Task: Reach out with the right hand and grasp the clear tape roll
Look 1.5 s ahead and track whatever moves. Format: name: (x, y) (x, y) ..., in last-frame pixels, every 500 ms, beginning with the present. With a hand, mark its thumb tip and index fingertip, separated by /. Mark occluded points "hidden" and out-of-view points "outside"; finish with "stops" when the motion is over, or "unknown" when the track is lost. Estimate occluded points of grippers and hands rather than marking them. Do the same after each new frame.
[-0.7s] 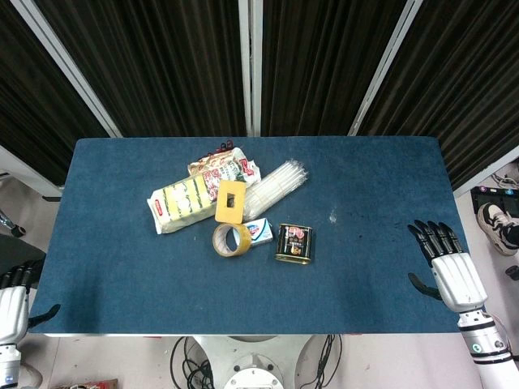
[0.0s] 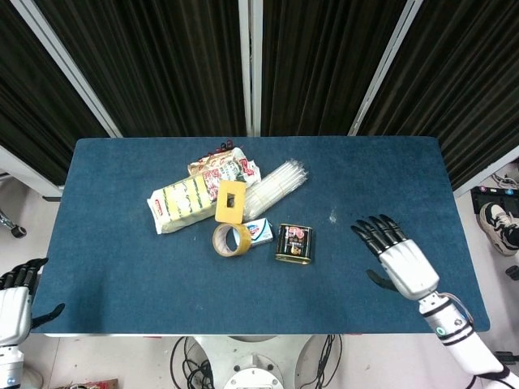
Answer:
yellowish clear tape roll: (232, 240) (232, 240) (232, 241) (223, 245)
left robot hand: (64, 305)/(47, 259) (62, 306)/(44, 261) (57, 309)/(37, 265) (53, 311)/(31, 266)
right robot hand: (367, 271)/(351, 227) (268, 259)/(249, 242) (228, 251)/(219, 242) (221, 252)/(220, 239)

